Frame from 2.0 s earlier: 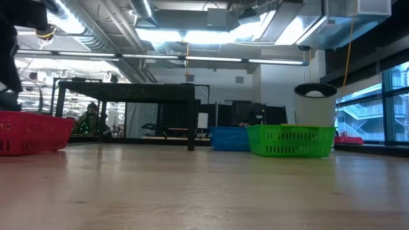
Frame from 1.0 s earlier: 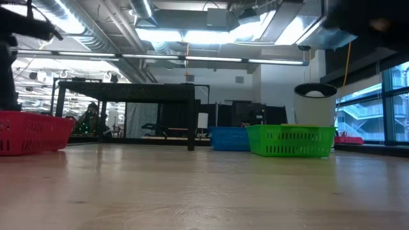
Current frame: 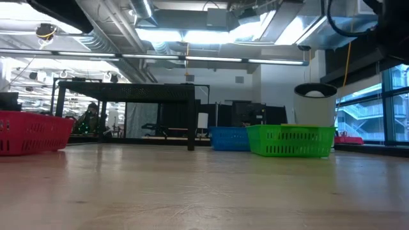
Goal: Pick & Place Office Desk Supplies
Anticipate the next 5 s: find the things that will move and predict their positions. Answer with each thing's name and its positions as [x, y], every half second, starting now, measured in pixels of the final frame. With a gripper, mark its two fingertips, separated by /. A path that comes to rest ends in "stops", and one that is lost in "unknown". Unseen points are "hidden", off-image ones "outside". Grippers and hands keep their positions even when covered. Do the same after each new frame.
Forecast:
yellow Crayola crayon box: hidden hidden hidden hidden hidden [345, 29] [286, 12] [245, 7] [272, 41] [288, 77] [296, 105]
robot's left gripper: [90, 32]/[92, 31] [93, 32]/[94, 31] [93, 33]/[94, 32] [93, 33]/[94, 32] [94, 32]/[96, 30] [95, 31]/[96, 30] [112, 30]/[109, 32] [117, 31]/[113, 32] [116, 32]/[113, 33] [116, 32]/[112, 33] [112, 35]/[107, 37]
robot's right gripper: outside outside outside outside outside outside outside outside [263, 0]/[263, 1] [276, 52]/[276, 52] [288, 93]/[289, 93]

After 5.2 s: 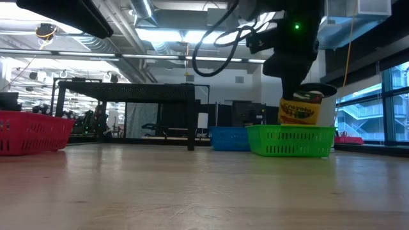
yellow Crayola crayon box: [298, 114] [296, 118] [296, 125] stops
robot's left gripper: [112, 35]/[107, 37] [112, 35]/[108, 37] [112, 35]/[108, 37] [112, 35]/[108, 36] [127, 16]/[120, 20] [114, 22]/[102, 23] outside outside outside outside outside
robot's right gripper: [287, 100]/[287, 99] [283, 103]/[283, 103] [282, 106]/[285, 103] [308, 113]/[319, 111] [358, 103]/[358, 108] [341, 64]/[330, 69] outside outside/[306, 6] [316, 6]/[301, 31] [318, 31]/[308, 49] [322, 40]/[311, 57]

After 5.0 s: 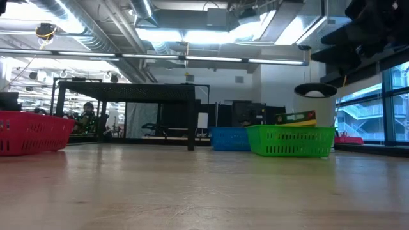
robot's left gripper: outside outside outside outside outside [82, 14]/[77, 6] [81, 18]/[76, 10] [84, 30]/[78, 22] [79, 40]/[71, 32] [76, 45]/[67, 37] [76, 45]/[68, 37]
robot's right gripper: [322, 40]/[311, 57] [319, 48]/[309, 65] [323, 55]/[311, 73] [313, 61]/[306, 75] [311, 68]/[305, 82] [311, 69]/[305, 82] [310, 71]/[304, 83] [309, 72]/[304, 83] [309, 72]/[304, 83] [308, 65]/[303, 78] [307, 57]/[303, 74]

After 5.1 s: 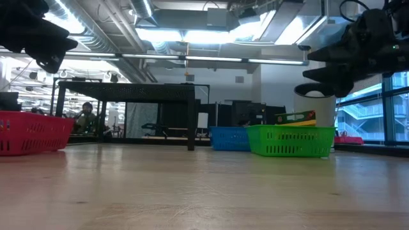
red plastic basket: [27, 133] [27, 133] [27, 133] [27, 133] [28, 133] [29, 133] [29, 134] [29, 134] [49, 110] [83, 72] [131, 46]
robot's left gripper: [76, 45]/[68, 36] [83, 44]/[77, 37] [81, 58]/[71, 46] [64, 80]/[46, 67] [25, 114]/[5, 110] [18, 111]/outside outside outside outside [40, 62]/[39, 61] [133, 30]/[132, 30]

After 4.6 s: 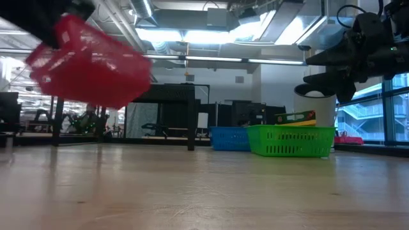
red plastic basket: [89, 64] [141, 42] [111, 64] [99, 70] [96, 70] stops
robot's left gripper: [59, 51]/[58, 51] [137, 33]/[137, 33] [109, 61]/[109, 61] [97, 66]/[97, 66] [92, 66]/[92, 66] [92, 68]/[91, 68] [99, 68]/[98, 69] [97, 68]/[94, 69] [98, 66]/[95, 67] [103, 62]/[99, 64] [110, 54]/[107, 57]

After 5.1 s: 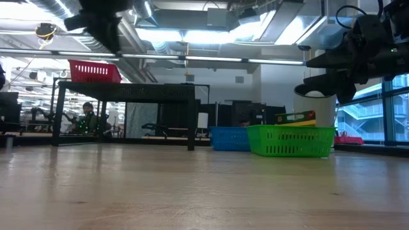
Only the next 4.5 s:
robot's left gripper: [116, 52]/[113, 54] [158, 7]/[155, 3] [147, 21]/[139, 16] [157, 39]/[148, 35] [166, 42]/[158, 39] [174, 47]/[166, 45] [158, 59]/[151, 57] [138, 59]/[128, 57] [133, 59]/[121, 57] [132, 59]/[121, 57]
robot's right gripper: [306, 65]/[303, 82] [305, 58]/[303, 77] [310, 29]/[303, 54] [308, 25]/[302, 50] [307, 27]/[302, 51] [283, 59]/[294, 74] [251, 73]/[266, 85] [237, 108]/[254, 114] [242, 133]/[258, 134] [248, 142]/[256, 142]

